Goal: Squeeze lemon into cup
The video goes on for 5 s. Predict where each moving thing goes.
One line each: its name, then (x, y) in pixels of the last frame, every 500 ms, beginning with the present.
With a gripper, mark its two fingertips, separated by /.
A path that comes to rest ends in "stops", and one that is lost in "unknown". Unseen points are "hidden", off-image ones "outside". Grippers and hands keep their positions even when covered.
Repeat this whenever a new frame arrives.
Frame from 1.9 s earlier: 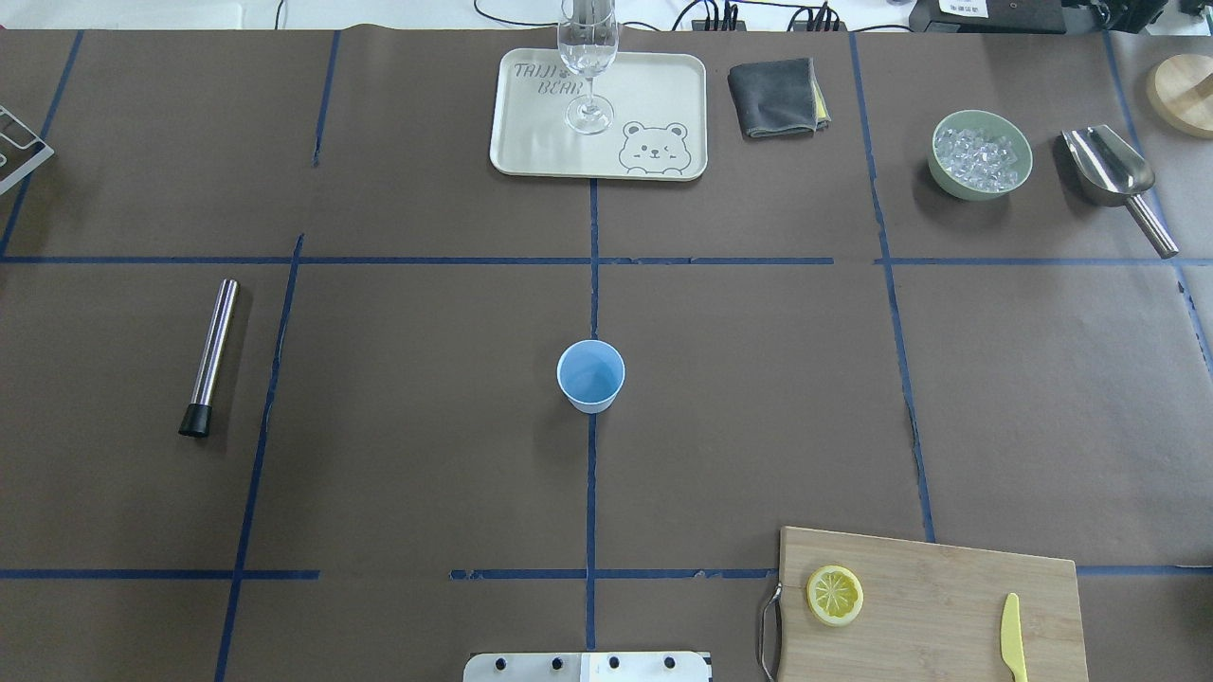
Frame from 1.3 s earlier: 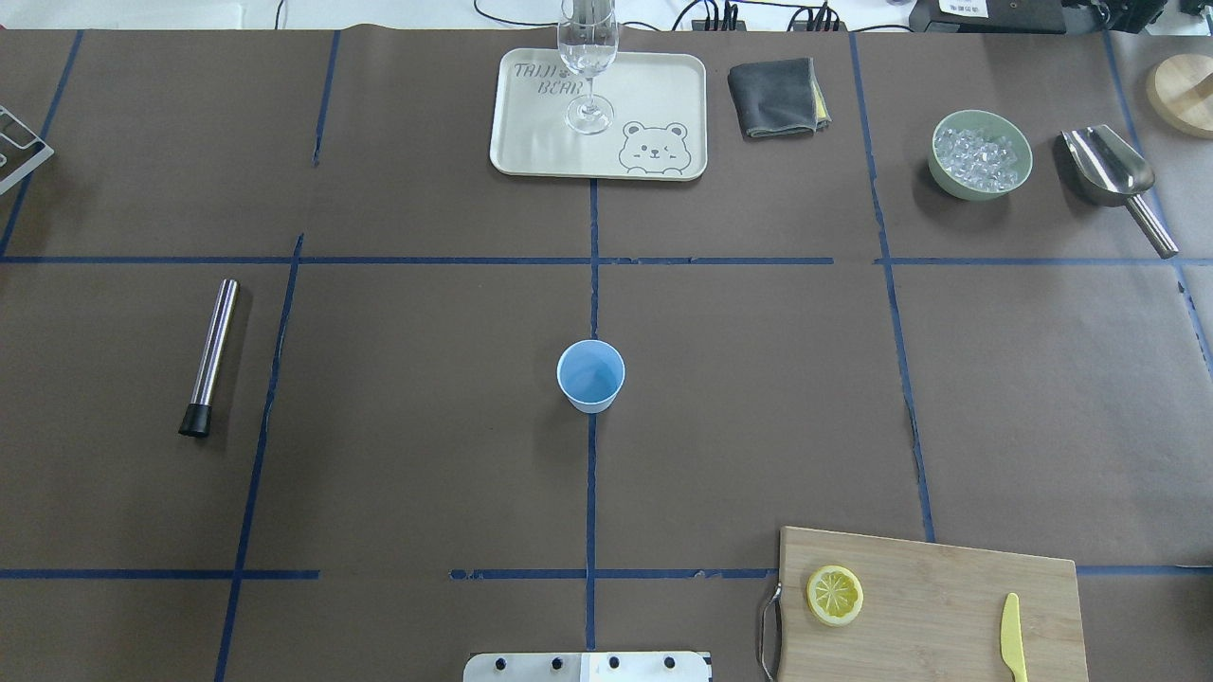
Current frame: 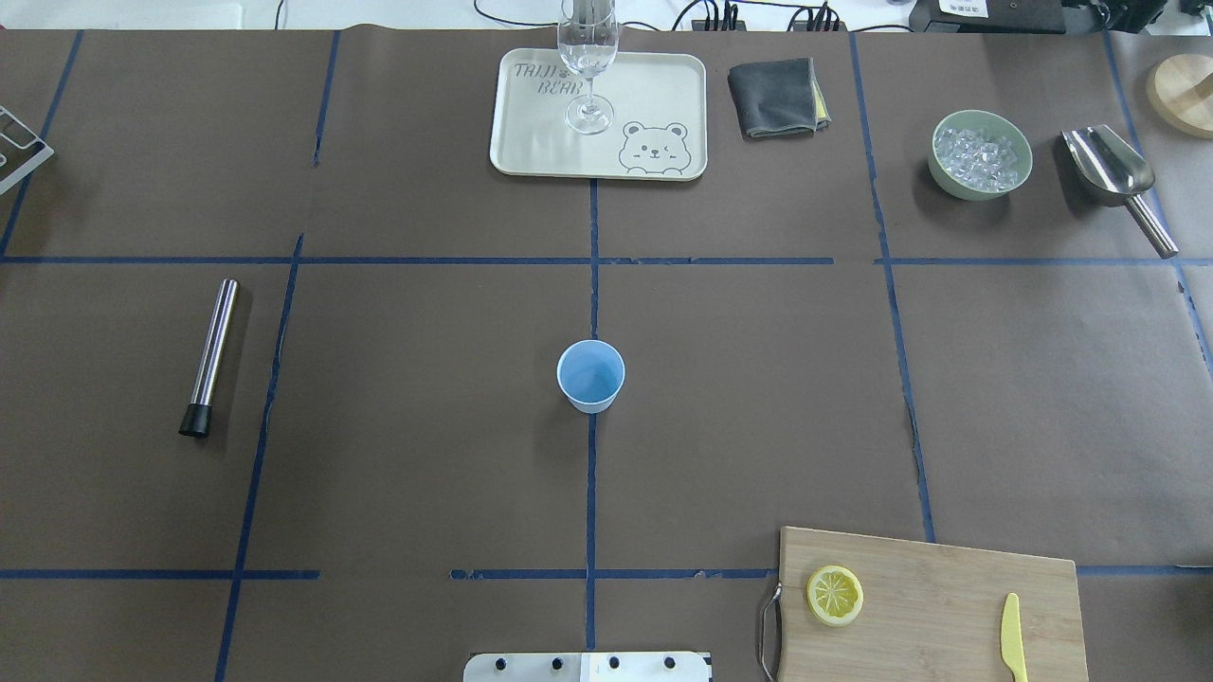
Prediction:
robot's right gripper: outside (1040, 320)/(1116, 312) (911, 437)/(988, 431) (841, 498)/(920, 495) (795, 542)/(874, 540) (797, 576)/(876, 575) (795, 592)/(873, 590) (798, 596)/(874, 593) (807, 595)/(864, 593) (809, 592)/(861, 591) (800, 588)/(854, 587)

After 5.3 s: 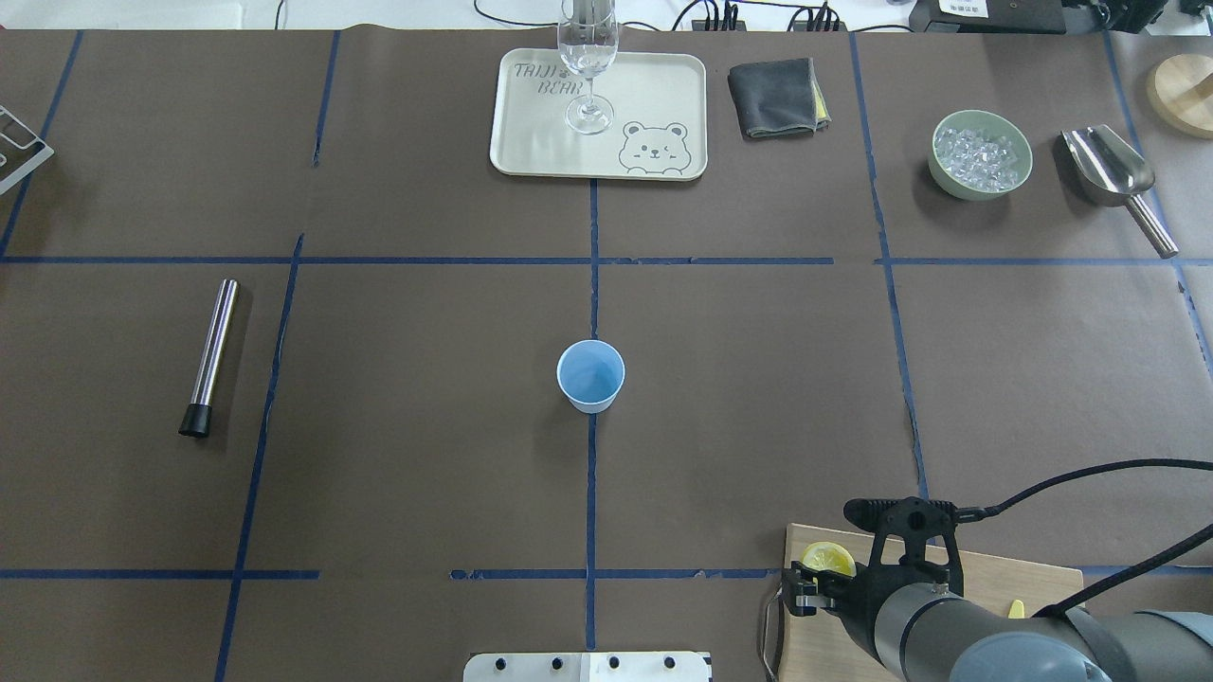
lemon half: (826, 570) (811, 534) (738, 460) (675, 404) (619, 358) (588, 340) (589, 361) (590, 379) stops
robot's right gripper: (798, 573)/(851, 573) (786, 535)/(841, 539) (711, 462)/(769, 468) (620, 375)/(677, 385) (556, 318)/(610, 329) (568, 342)/(618, 351) (572, 363)/(618, 370) (557, 364)/(619, 372) (564, 333)/(648, 339) (719, 225)/(803, 214) (1013, 160)/(1086, 131)

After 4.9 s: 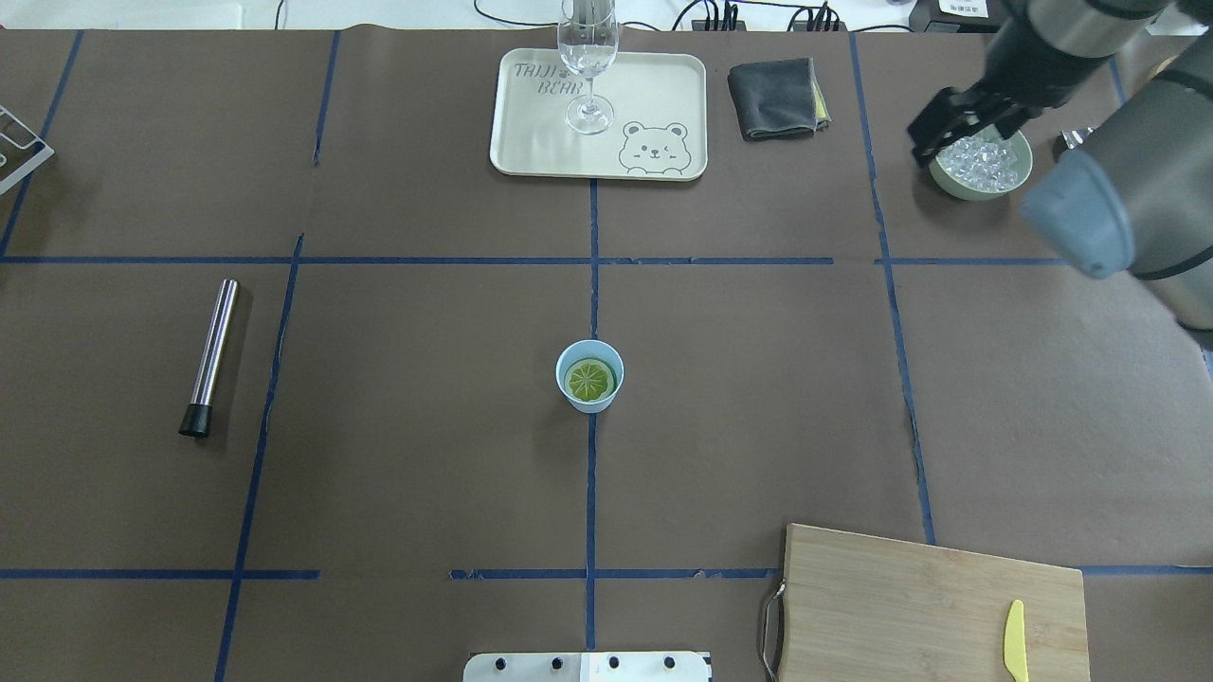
steel muddler with black tip: (210, 358) (210, 358) (210, 358) (210, 358) (210, 358) (210, 358) (214, 358) (216, 355) (227, 317) (287, 239) (366, 176)
robot's left gripper: outside outside (52, 194)/(119, 215) (146, 247)/(192, 254) (171, 277)/(215, 284) (194, 306)/(236, 314) (218, 322)/(254, 330) (229, 323)/(248, 328) (235, 291)/(255, 296) (304, 198)/(323, 207) (386, 136)/(403, 149)
robot's right gripper: (920, 165)/(996, 139) outside outside outside outside outside outside outside outside outside outside

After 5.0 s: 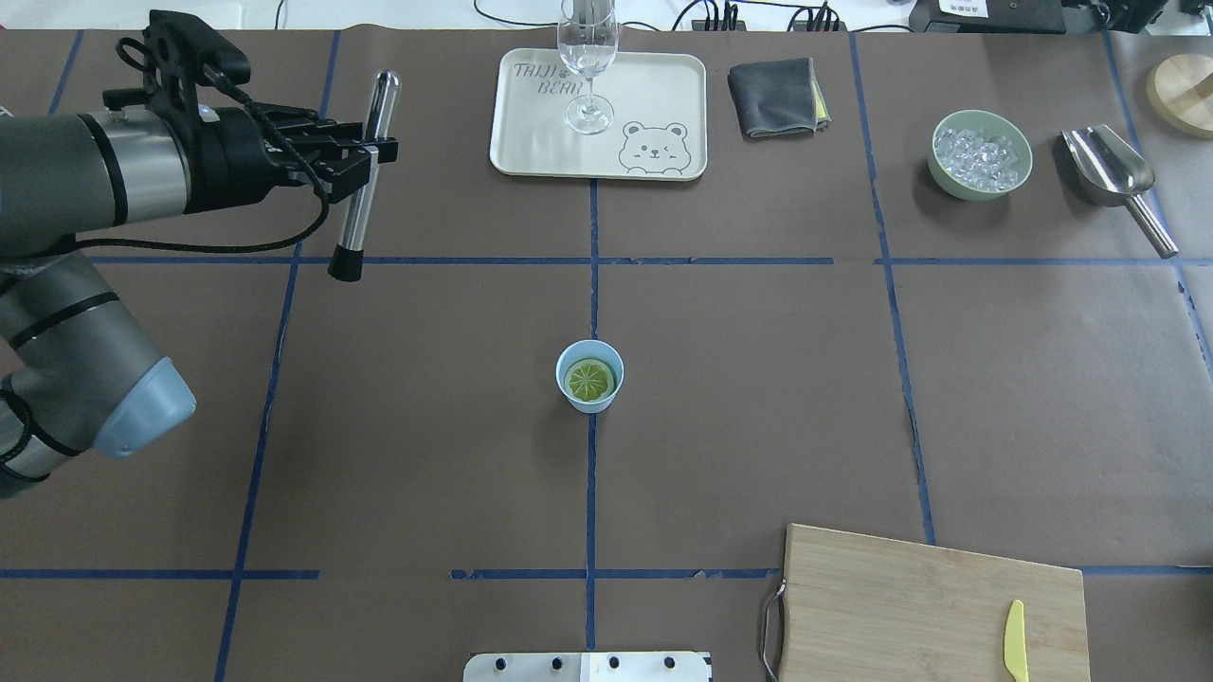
steel muddler with black tip: (366, 176) (522, 204) (563, 247) (586, 292) (598, 317) (604, 327) (599, 292) (579, 228) (496, 206) (353, 218) (232, 253)
robot's left gripper: (386, 136)/(403, 149) (542, 166)/(557, 185) (596, 212)/(609, 235) (612, 270)/(626, 292) (608, 300)/(622, 321) (611, 314)/(625, 334) (619, 266)/(635, 288) (589, 191)/(606, 211) (518, 167)/(535, 184) (367, 178)/(385, 191) (238, 217)/(261, 223)

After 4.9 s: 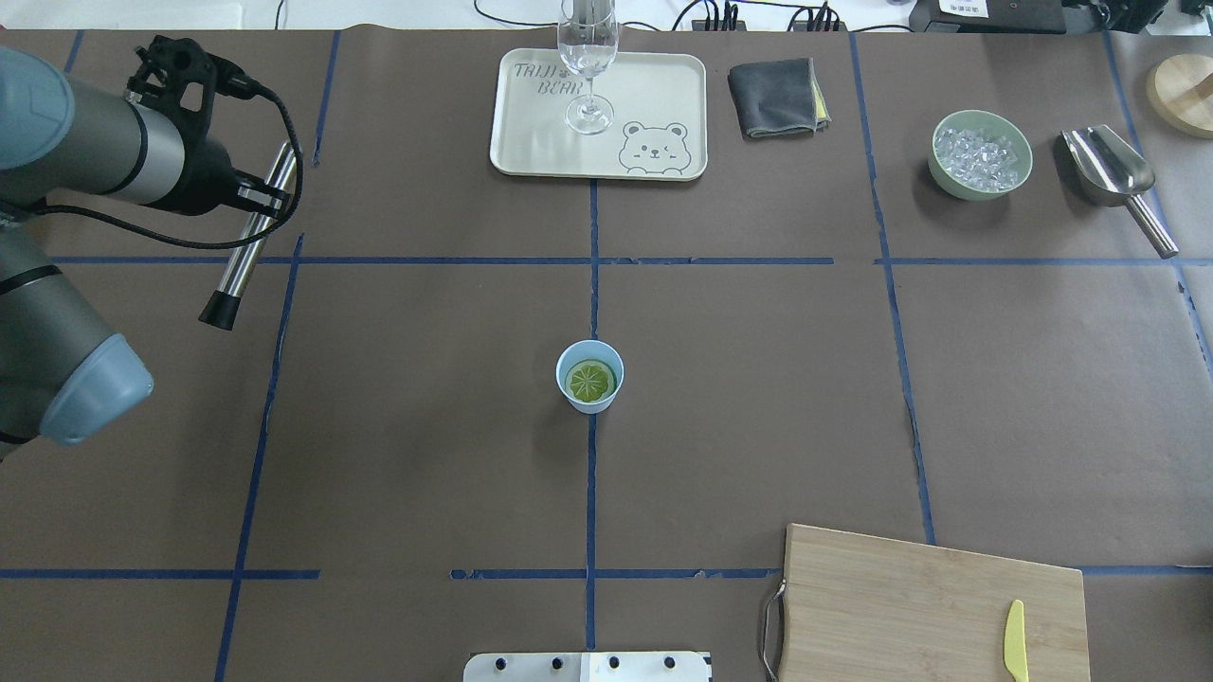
steel muddler with black tip: (252, 237) (191, 288) (174, 318) (190, 342) (202, 357) stops
robot's left gripper: (267, 199)/(289, 208) (193, 254)/(217, 256) (177, 284)/(200, 286) (196, 315)/(219, 317) (204, 324)/(227, 327) (190, 318)/(244, 328) (126, 243)/(200, 267) outside outside outside outside

